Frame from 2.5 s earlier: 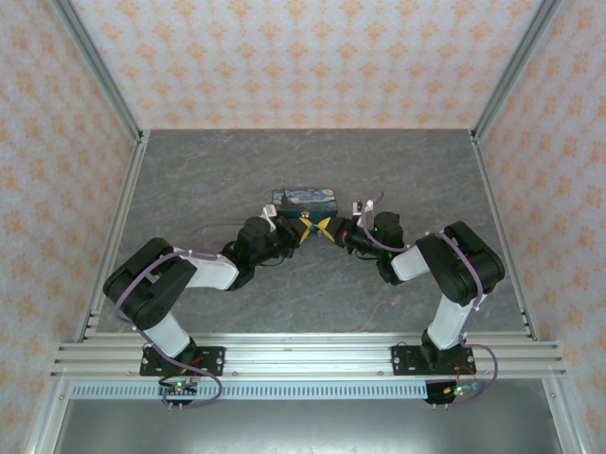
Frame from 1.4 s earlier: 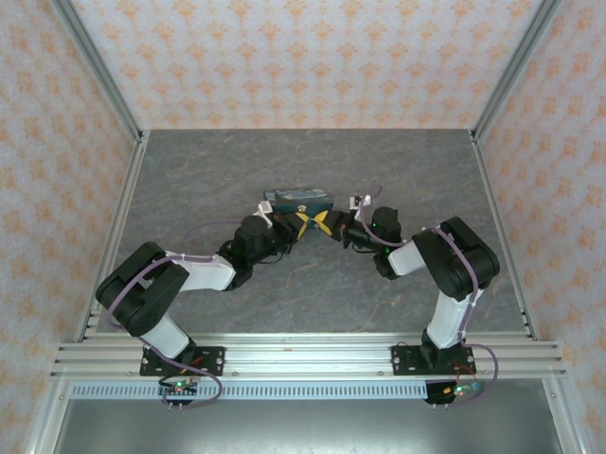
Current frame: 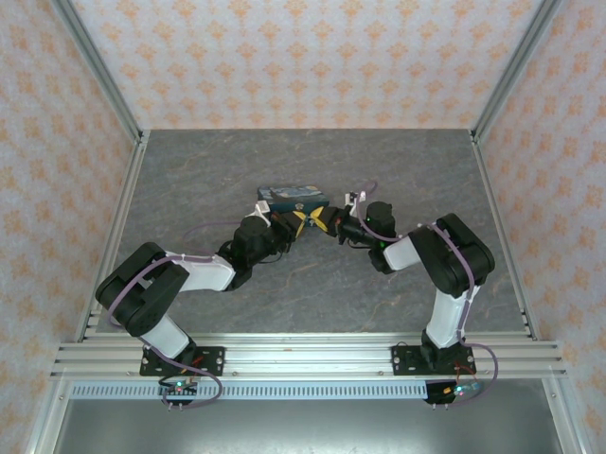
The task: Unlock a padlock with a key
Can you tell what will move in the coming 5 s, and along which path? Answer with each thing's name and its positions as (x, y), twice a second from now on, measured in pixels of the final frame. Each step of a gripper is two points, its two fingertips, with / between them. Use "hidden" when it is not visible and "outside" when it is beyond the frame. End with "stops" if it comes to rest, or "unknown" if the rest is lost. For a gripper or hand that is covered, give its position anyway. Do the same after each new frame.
blue Starry Night lock box: (294, 202) (289, 200) (292, 201) (305, 210) (310, 215) (314, 218) (317, 219) stops
keys with blue tag: (310, 221) (304, 216) (306, 222) (312, 236) (312, 244) (312, 248) stops
robot's left gripper: (313, 220)/(313, 219) (311, 215)/(311, 214) (311, 225)/(311, 224) (318, 238)/(318, 238) (318, 242)/(319, 242) stops
robot's right gripper: (308, 217)/(308, 217) (301, 210)/(301, 210) (301, 217)/(303, 221) (311, 233)/(319, 240) (321, 243)/(331, 243) (313, 251)/(326, 245) (311, 261)/(321, 250) (318, 260)/(326, 249) (316, 257)/(323, 247) (314, 248)/(319, 242) (315, 245)/(316, 244)

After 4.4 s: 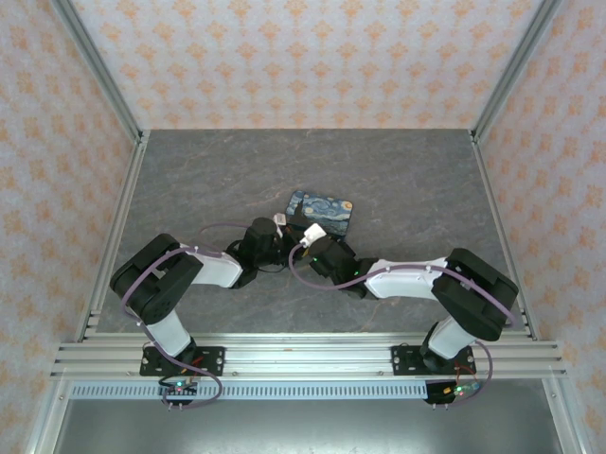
robot's left gripper: (322, 244)/(322, 243) (321, 243)/(322, 242) (320, 246)/(321, 245) (319, 256)/(322, 253) (300, 252)/(316, 238) (280, 247)/(304, 233) (278, 249)/(303, 236) (279, 222)/(307, 212) (274, 221)/(304, 213) stops
robot's right gripper: (313, 249)/(319, 242) (316, 244)/(316, 244) (319, 248)/(334, 234) (316, 257)/(334, 250) (311, 260)/(328, 260) (313, 240)/(330, 243) (321, 233)/(335, 236) (320, 244)/(330, 244) (314, 243)/(324, 242) (310, 241)/(319, 240) (309, 242)/(315, 241)

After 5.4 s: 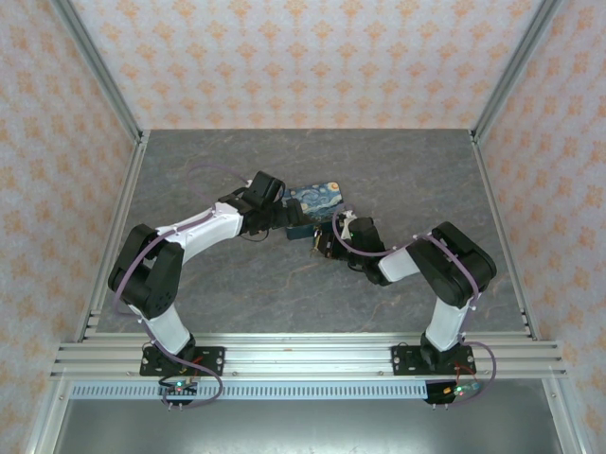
keys with blue tag: (316, 243) (318, 243) (319, 242) (319, 242) (321, 241) (322, 240) (325, 238) (328, 235) (334, 228) (333, 224) (334, 222)
robot's right gripper: (312, 242)/(315, 242) (316, 243)/(316, 243) (318, 244)/(318, 244) (318, 243)/(318, 243) (320, 242)/(320, 242) (321, 239)/(321, 239) (325, 235)/(325, 235) (327, 232)/(327, 232) (330, 227)/(330, 227) (329, 222)/(329, 222) (331, 220)/(331, 220)

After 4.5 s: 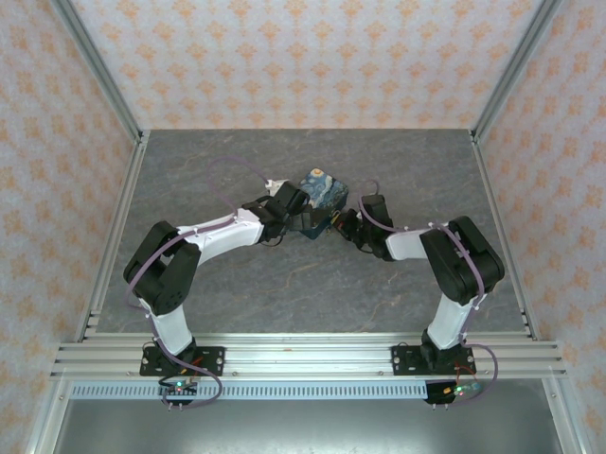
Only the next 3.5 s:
keys with blue tag: (333, 224) (334, 222) (340, 222) (352, 246) (362, 264) stops
robot's left gripper: (281, 217)/(312, 215) (281, 217)/(312, 215) (281, 217)/(313, 215) (278, 219)/(311, 219) (267, 214)/(301, 213) (215, 197)/(253, 193) (167, 199)/(206, 193) (176, 212)/(210, 207)
robot's right gripper: (329, 222)/(329, 222) (331, 219)/(331, 219) (337, 218)/(337, 218) (348, 248)/(348, 248) (357, 256)/(369, 264) (370, 218)/(399, 229) (423, 195)/(460, 205) (415, 212)/(449, 218)

